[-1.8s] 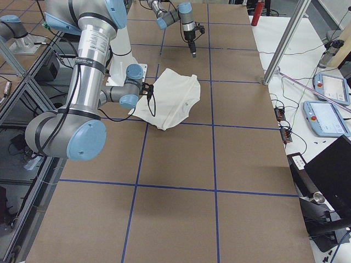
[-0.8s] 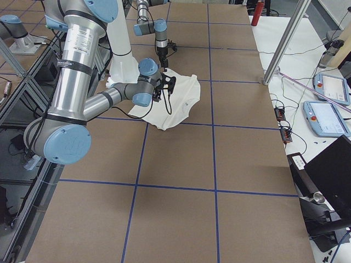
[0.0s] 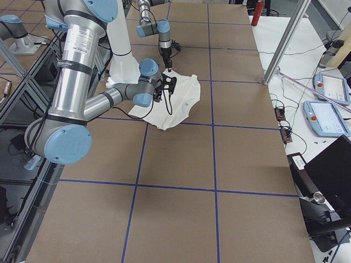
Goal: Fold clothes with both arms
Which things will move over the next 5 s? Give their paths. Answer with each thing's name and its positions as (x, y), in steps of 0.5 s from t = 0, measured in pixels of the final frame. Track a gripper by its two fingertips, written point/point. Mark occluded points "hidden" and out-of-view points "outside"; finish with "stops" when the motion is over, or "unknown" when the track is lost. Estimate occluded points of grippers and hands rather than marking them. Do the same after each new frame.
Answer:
cream white shirt: (168, 99) (168, 99) (177, 95) (187, 89) (196, 84) (199, 83) (201, 83) stops
robot's left gripper: (167, 68)/(170, 72) (167, 70)/(168, 71) (175, 68)/(175, 68) (200, 63)/(200, 64) (221, 63)/(221, 64) (231, 65)/(231, 66) (232, 65)/(232, 65) (230, 62)/(233, 66) (218, 52)/(220, 57) (201, 45)/(202, 49) (196, 45)/(196, 49)
robot's right gripper: (165, 86)/(161, 99) (165, 86)/(161, 100) (167, 86)/(162, 100) (168, 86)/(164, 100) (170, 86)/(166, 100) (171, 87)/(167, 101) (173, 87)/(169, 101) (174, 89)/(170, 102) (176, 89)/(173, 101) (177, 80)/(175, 89) (174, 83)/(172, 90)

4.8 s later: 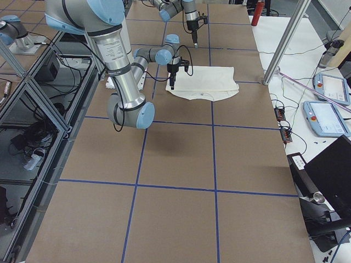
robot's left gripper: (196, 44)/(197, 49) (195, 45)/(195, 49) (195, 45)/(195, 49) (195, 45)/(195, 50) (195, 46)/(195, 50) (194, 47)/(194, 51) (193, 48)/(193, 52) (193, 48)/(193, 52) (190, 52)/(190, 56) (175, 60)/(178, 65) (170, 63)/(173, 68)
robot's right gripper: (174, 82)/(173, 89) (174, 84)/(173, 91) (172, 86)/(171, 93) (172, 88)/(171, 95) (172, 89)/(171, 96) (175, 92)/(174, 98) (178, 92)/(177, 99) (184, 89)/(184, 95) (187, 79)/(188, 87) (182, 71)/(183, 80) (181, 68)/(181, 78)

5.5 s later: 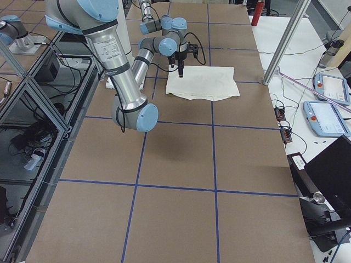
robot's right gripper: (181, 68)/(181, 77) (181, 68)/(181, 77) (181, 68)/(181, 77) (181, 67)/(181, 77) (181, 67)/(181, 77) (180, 68)/(179, 78) (176, 71)/(171, 79) (176, 77)/(170, 85) (174, 83)/(167, 90) (171, 84)/(165, 92) (172, 85)/(165, 93)

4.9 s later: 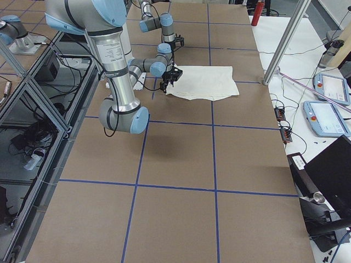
cream white shirt: (201, 82) (201, 82) (201, 82) (201, 82) (201, 82) (202, 83) (198, 82) (191, 80) (184, 79) (188, 79) (191, 80)
robot's left gripper: (173, 65)/(173, 65) (173, 65)/(173, 65) (173, 65)/(173, 65) (173, 65)/(173, 65) (173, 65)/(173, 65) (174, 65)/(174, 65) (173, 64)/(173, 64) (162, 60)/(162, 60) (150, 55)/(150, 55) (163, 51)/(163, 51) (185, 53)/(185, 53)
robot's right gripper: (172, 85)/(165, 93) (172, 87)/(166, 95) (172, 88)/(165, 95) (171, 90)/(167, 95) (170, 90)/(168, 93) (171, 90)/(171, 91) (171, 86)/(171, 86) (162, 81)/(162, 82) (155, 74)/(155, 75) (168, 75)/(168, 75) (188, 76)/(187, 77)

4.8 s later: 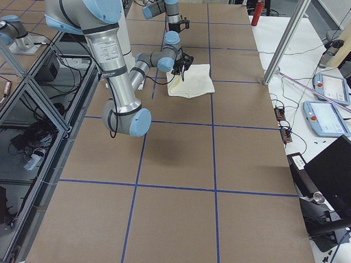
cream white shirt: (190, 79) (192, 80) (195, 80) (197, 80) (197, 79) (197, 79) (197, 79) (197, 79) (197, 79) (197, 79) (194, 79)
robot's left gripper: (177, 52)/(177, 52) (194, 54)/(194, 54) (203, 58)/(203, 58) (210, 59)/(210, 59) (215, 58)/(216, 60) (211, 54)/(212, 57) (202, 60)/(204, 60) (198, 65)/(200, 64) (192, 68)/(194, 68) (184, 67)/(186, 67) (178, 67)/(179, 66)
robot's right gripper: (179, 74)/(179, 75) (197, 80)/(197, 80) (206, 83)/(205, 84) (212, 85)/(208, 89) (220, 83)/(213, 92) (225, 85)/(218, 95) (228, 92)/(223, 103) (229, 92)/(224, 102) (228, 90)/(224, 101) stops

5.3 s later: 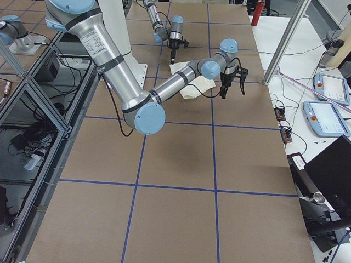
robot's left gripper: (171, 66)/(172, 65) (175, 61)/(175, 60) (204, 41)/(203, 42) (221, 13)/(218, 18) outside outside outside/(202, 2) outside outside stops
robot's right gripper: (228, 87)/(224, 98) (229, 86)/(225, 98) (228, 100)/(226, 112) (217, 129)/(217, 143) (199, 155)/(201, 172) (187, 165)/(188, 184) (186, 164)/(187, 182) (184, 164)/(184, 182) (183, 165)/(183, 184) (184, 165)/(184, 184) (187, 158)/(185, 177)

